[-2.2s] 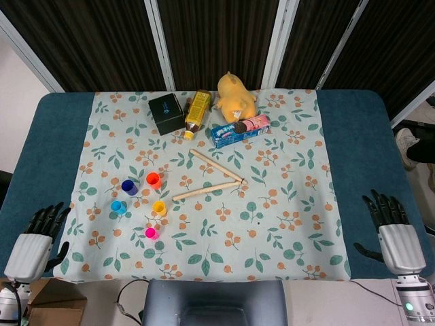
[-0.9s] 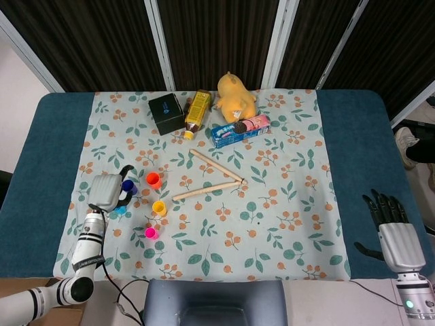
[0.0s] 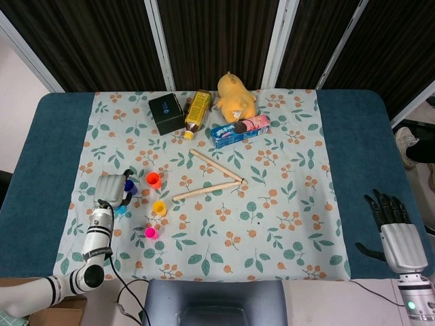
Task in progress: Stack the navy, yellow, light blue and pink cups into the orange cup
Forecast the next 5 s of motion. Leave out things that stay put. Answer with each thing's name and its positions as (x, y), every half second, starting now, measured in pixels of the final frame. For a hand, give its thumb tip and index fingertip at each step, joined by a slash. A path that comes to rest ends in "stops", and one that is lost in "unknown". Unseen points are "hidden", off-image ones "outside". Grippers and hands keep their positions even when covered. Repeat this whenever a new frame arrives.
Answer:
navy cup: (130, 187) (130, 187) (135, 175) (145, 172) (151, 177) stops
yellow cup: (160, 209) (160, 209) (160, 209) (160, 209) (160, 209) (160, 209) (160, 209) (159, 209) (157, 195) (150, 175) (149, 173)
left robot hand: (130, 194)/(132, 173) (129, 192)/(130, 179) (134, 181)/(135, 167) (144, 179)/(145, 165) (149, 184)/(150, 160) (153, 200)/(157, 171) (158, 218)/(165, 192) (158, 216)/(163, 199) (156, 202)/(159, 188) (149, 182)/(150, 168) (149, 180)/(149, 165)

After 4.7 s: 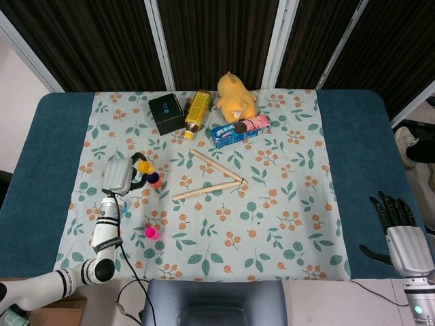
yellow cup: (145, 168) (151, 175) stops
light blue cup: (119, 207) (119, 207) hidden (119, 213) (119, 213) (120, 208) (136, 188) (151, 174) (152, 175) stops
left robot hand: (145, 175)/(145, 160) (150, 183)/(150, 166) (150, 191)/(150, 159) (127, 207)/(129, 180) (117, 215)/(120, 196) (117, 211)/(118, 200) (133, 190)/(133, 183) (149, 175)/(148, 169) (150, 175)/(149, 170) (149, 178)/(149, 173) (148, 179)/(148, 173)

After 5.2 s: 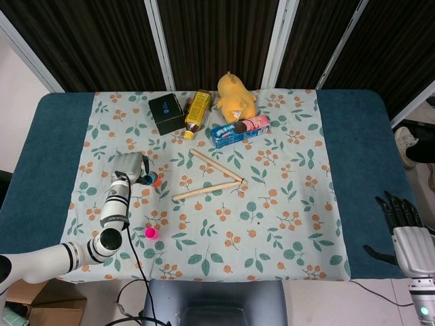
pink cup: (152, 234) (152, 234) (152, 234) (152, 234) (152, 234) (152, 234) (151, 234) (149, 206) (149, 181) (151, 171) (150, 175)
left robot hand: (147, 179)/(148, 173) (148, 178)/(151, 151) (155, 183)/(159, 152) (142, 243)/(152, 210) (145, 248)/(154, 219) (148, 243)/(155, 221) (149, 241)/(155, 227) (148, 213)/(152, 200) (149, 188)/(151, 175) (152, 177)/(153, 164) (150, 181)/(151, 169)
right robot hand: (364, 247)/(377, 198) (364, 247)/(377, 198) (362, 249)/(372, 200) (353, 252)/(360, 203) (352, 253)/(359, 204) (353, 252)/(360, 203) (354, 252)/(361, 203) (354, 251)/(362, 203) (356, 250)/(365, 201) (360, 248)/(369, 200) (359, 249)/(369, 200)

